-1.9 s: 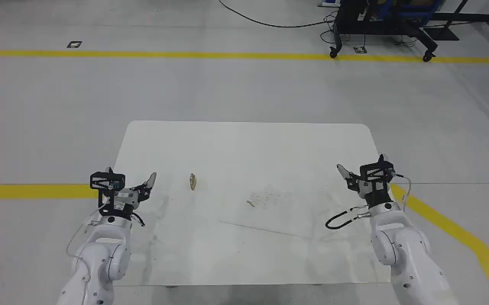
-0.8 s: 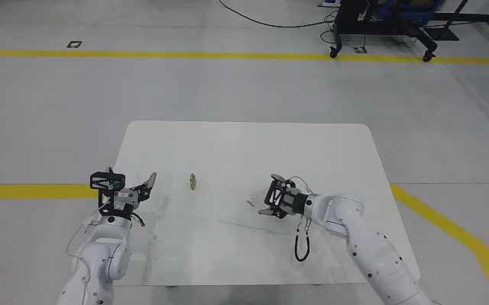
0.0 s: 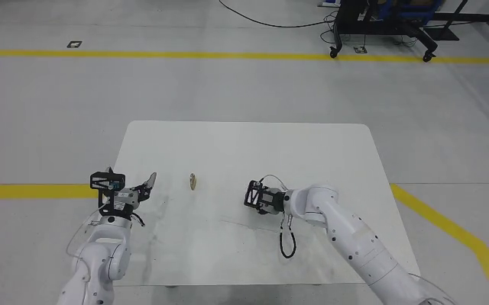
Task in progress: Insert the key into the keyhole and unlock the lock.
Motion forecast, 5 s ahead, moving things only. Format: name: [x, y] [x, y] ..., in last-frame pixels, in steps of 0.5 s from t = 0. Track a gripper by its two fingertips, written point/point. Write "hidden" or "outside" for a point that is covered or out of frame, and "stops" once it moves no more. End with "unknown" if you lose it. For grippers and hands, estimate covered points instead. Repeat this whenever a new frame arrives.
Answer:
small metal key: hidden [248, 197] [251, 192] [250, 190] [249, 188] [249, 185] [247, 185] [243, 182] [230, 181] [223, 180] [220, 182]
robot's left gripper: [110, 170]/[159, 175] [110, 170]/[159, 175] [124, 170]/[172, 182] [180, 175]/[217, 206] [194, 169]/[225, 200] [198, 165]/[228, 195] [176, 156]/[217, 180] [165, 162]/[200, 185] [203, 178]/[208, 209] [219, 185]/[215, 200] [216, 187]/[213, 199]
robot's right gripper: [246, 200]/[248, 196] [247, 195]/[247, 195] [250, 191]/[250, 191] [248, 188]/[248, 188] [246, 188]/[246, 188] [248, 184]/[248, 183] [245, 183]/[245, 182] [244, 173]/[244, 173] [232, 173]/[232, 173] [226, 171]/[226, 171] [222, 174]/[222, 173]

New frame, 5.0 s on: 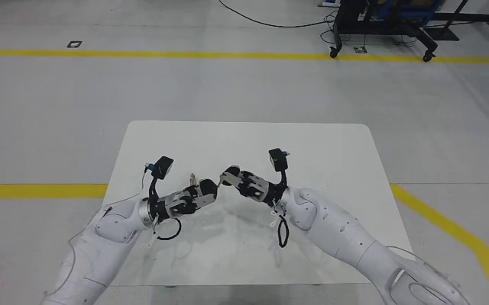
small metal key: [220, 182] [217, 185] [214, 185] [213, 186] [216, 190] [220, 194] [221, 198] [225, 196] [239, 186] [257, 175] [257, 175]
robot's left gripper: [216, 187]/[213, 199] [214, 192]/[214, 192] [211, 187]/[211, 188] [209, 186]/[209, 186] [200, 179]/[200, 179] [210, 189]/[210, 190] [219, 199]/[219, 199] [219, 199]/[219, 200] [189, 165]/[190, 183] [168, 165]/[204, 175] [182, 170]/[201, 174]
robot's right gripper: [222, 174]/[222, 173] [219, 177]/[219, 177] [218, 179]/[218, 179] [216, 182]/[216, 182] [222, 196]/[219, 174] [223, 207]/[230, 185] [223, 207]/[227, 196] [223, 202]/[223, 201] [247, 183]/[247, 183] [259, 178]/[259, 178] [259, 178]/[259, 178]

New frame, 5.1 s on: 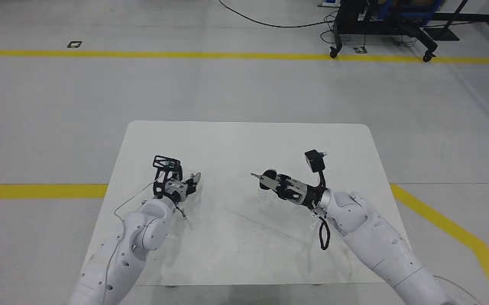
small metal key: [257, 175] [257, 175] [257, 175] [257, 175] [257, 175] [257, 175] [250, 178] [232, 186] [214, 193] [208, 184] [209, 184]
brass padlock: [193, 181] [193, 181] [192, 181] [201, 187] [207, 193] [204, 190] [201, 183] [202, 182] [203, 181] [200, 179] [197, 177]
robot's left gripper: [181, 170]/[203, 175] [191, 173]/[198, 174] [193, 175]/[194, 175] [207, 182]/[208, 182] [210, 185]/[210, 185] [205, 180]/[205, 180] [201, 174]/[201, 174] [205, 172]/[204, 172] [204, 170]/[203, 169] [202, 170]/[201, 169] [196, 166]/[196, 165]
robot's right gripper: [259, 178]/[259, 178] [259, 178]/[259, 178] [259, 178]/[259, 178] [259, 178]/[259, 178] [259, 178]/[259, 178] [259, 178]/[259, 178] [259, 178]/[259, 178] [232, 195]/[232, 194] [216, 202]/[216, 202] [211, 185]/[211, 185] [212, 186]/[212, 185]

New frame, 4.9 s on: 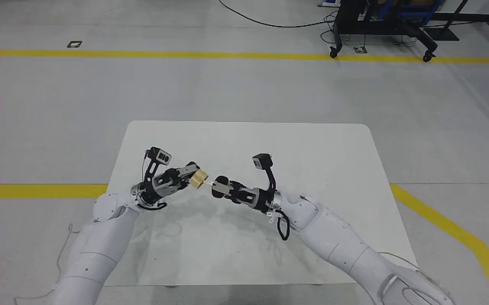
small metal key: [209, 183] [209, 188] [210, 186] [210, 185] [210, 183] [210, 182] [204, 192] [197, 190] [202, 175] stops
robot's left gripper: [198, 167]/[198, 167] [197, 165]/[196, 165] [194, 163]/[194, 163] [195, 164]/[195, 163] [197, 165]/[197, 164] [197, 164]/[196, 164] [195, 163]/[195, 163] [204, 167]/[203, 167] [208, 173]/[208, 172] stops
robot's right gripper: [212, 184]/[212, 184] [212, 189]/[212, 189] [213, 188]/[213, 188] [213, 185]/[213, 185] [213, 184]/[213, 184] [215, 181]/[215, 181] [211, 184]/[211, 184] [195, 196]/[195, 196] [205, 176]/[205, 176] [209, 176]/[209, 176] [210, 170]/[210, 170]

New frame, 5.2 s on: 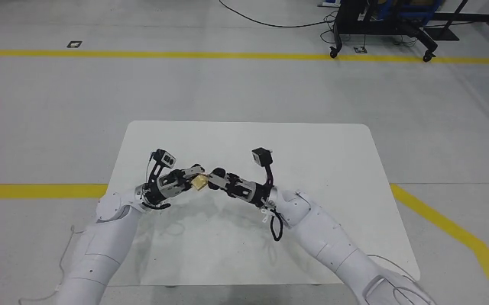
small metal key: [206, 176] [209, 167] [215, 158] [215, 170] [219, 182] [215, 184] stops
robot's left gripper: [203, 169]/[203, 169] [205, 171]/[205, 171] [201, 168]/[201, 168] [198, 164]/[197, 163] [199, 165]/[199, 165] [201, 166]/[200, 166] [201, 166]/[201, 166] [201, 165]/[200, 165] [197, 161]/[197, 161] [195, 160]/[195, 160] [199, 164]/[199, 164]
robot's right gripper: [208, 176]/[208, 176] [212, 167]/[212, 167] [219, 160]/[219, 160] [216, 173]/[216, 173] [221, 184]/[221, 184] [216, 187]/[216, 187] [216, 184]/[216, 184] [216, 183]/[216, 183] [218, 177]/[218, 177] [214, 183]/[214, 183] [218, 188]/[218, 188]

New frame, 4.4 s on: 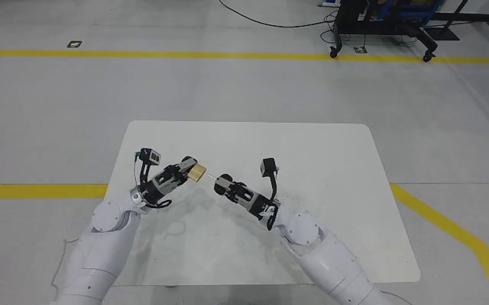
brass padlock: [195, 172] [197, 173] [199, 175] [202, 177] [203, 177] [203, 178] [203, 177] [203, 177] [202, 176] stops
robot's left gripper: [196, 160]/[195, 160] [198, 163]/[197, 163] [202, 166]/[202, 165] [204, 167]/[204, 166] [204, 166]/[204, 166] [205, 167]/[205, 167] [205, 166]/[205, 166] [206, 167]/[206, 167] [205, 167]/[205, 166] [202, 164]/[202, 164] [201, 165]/[201, 165]
robot's right gripper: [216, 179]/[216, 179] [219, 187]/[219, 187] [217, 187]/[217, 187] [217, 186]/[217, 186] [217, 188]/[217, 188] [217, 186]/[217, 186] [215, 186]/[215, 186] [212, 184]/[212, 184] [209, 180]/[214, 185] [208, 181]/[219, 196] [209, 182]/[206, 199]

